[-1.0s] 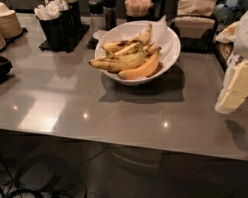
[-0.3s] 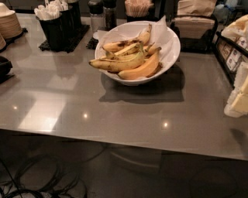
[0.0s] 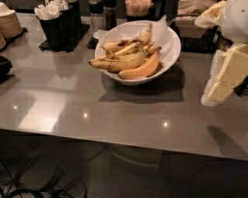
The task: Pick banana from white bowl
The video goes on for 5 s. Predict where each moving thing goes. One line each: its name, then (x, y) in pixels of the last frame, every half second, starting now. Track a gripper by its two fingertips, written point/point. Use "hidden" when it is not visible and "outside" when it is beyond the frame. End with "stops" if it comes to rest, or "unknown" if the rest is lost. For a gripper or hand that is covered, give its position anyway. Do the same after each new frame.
robot gripper with cream fingers: (207, 103)/(196, 23) (174, 91)/(163, 17) (172, 90)/(161, 17) (148, 75)/(136, 15) (138, 70)/(127, 16) (134, 70)/(126, 19) (131, 70)/(125, 22) (125, 66)/(121, 32) (121, 62)/(119, 43) (118, 69)/(115, 45) (115, 70)/(114, 52)

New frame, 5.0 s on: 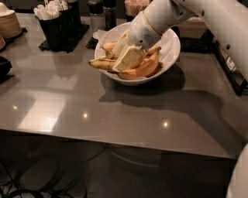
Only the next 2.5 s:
spotted yellow banana: (121, 62) (121, 61) (122, 59) (126, 54) (137, 42) (141, 44)
robot gripper with cream fingers: (115, 70)/(114, 52) (115, 68)/(115, 52) (115, 67)/(115, 53) (119, 61)/(120, 48) (129, 47)/(133, 33) (132, 52)/(137, 35)

